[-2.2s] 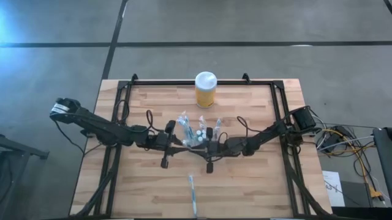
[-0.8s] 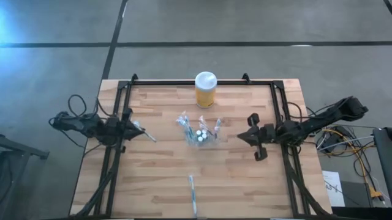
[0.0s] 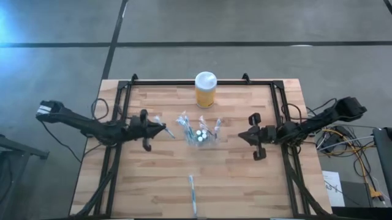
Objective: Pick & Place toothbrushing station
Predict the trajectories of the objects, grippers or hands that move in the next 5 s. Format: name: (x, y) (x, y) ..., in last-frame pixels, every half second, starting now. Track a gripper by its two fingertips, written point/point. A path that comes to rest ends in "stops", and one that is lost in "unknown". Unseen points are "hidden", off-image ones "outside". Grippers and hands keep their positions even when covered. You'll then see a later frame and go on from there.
wrapped blue toothbrush: (165, 127) (181, 130) (185, 129) (190, 127) stops
robot's left gripper: (165, 126)/(165, 126) (180, 127)/(180, 127) (189, 129)/(189, 130) (190, 133)/(191, 135) (188, 133)/(189, 140) (174, 134)/(174, 144) (153, 137)/(152, 138) (149, 137)/(148, 137) (149, 139)/(148, 139) (147, 142)/(147, 143) (147, 142)/(147, 143)
robot's right gripper: (239, 135)/(239, 135) (236, 136)/(236, 136) (235, 137)/(235, 137) (235, 137)/(235, 137) (235, 137)/(235, 137) (234, 138)/(234, 138) (226, 146)/(226, 146) (212, 166)/(212, 165) (193, 184)/(197, 179) (187, 192)/(194, 188) (192, 186)/(198, 182)

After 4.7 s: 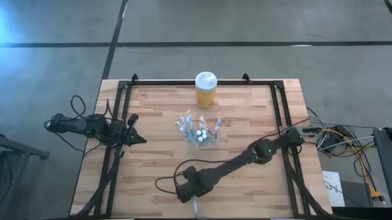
wrapped blue toothbrush: (194, 196) (189, 187) (184, 179) (187, 170) (197, 166) (218, 155) (234, 147) (243, 146) (239, 146) (227, 145) (214, 138)
robot's left gripper: (147, 142)/(147, 142) (147, 142)/(147, 143) (147, 142)/(147, 143) (147, 142)/(147, 143) (147, 142)/(147, 142) (146, 136)/(146, 136) (147, 134)/(147, 134) (149, 130)/(149, 130) (149, 127)/(149, 128) stops
robot's right gripper: (191, 189)/(197, 185) (194, 183)/(197, 179) (186, 172)/(186, 171) (188, 167)/(188, 167) (200, 169)/(200, 169) (219, 148)/(219, 148) (235, 144)/(235, 144) (245, 143)/(245, 143) (248, 140)/(248, 140) (226, 146)/(226, 146) (215, 137)/(215, 137)

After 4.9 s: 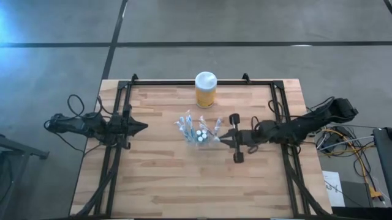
wrapped blue toothbrush: (213, 140) (216, 133) (217, 130) stops
robot's left gripper: (149, 126)/(149, 127) (149, 127)/(149, 127) (149, 127)/(149, 127) (149, 126)/(149, 127) (149, 126)/(149, 127) (150, 127)/(150, 128) (147, 125)/(147, 126) (149, 131)/(149, 131) (151, 134)/(151, 134) stops
robot's right gripper: (216, 140)/(216, 140) (219, 130)/(219, 130) (217, 129)/(217, 129) (216, 132)/(216, 132) (218, 133)/(218, 132) (224, 133)/(225, 127) (235, 130)/(235, 130) (245, 132)/(245, 132) (248, 131)/(248, 131) stops

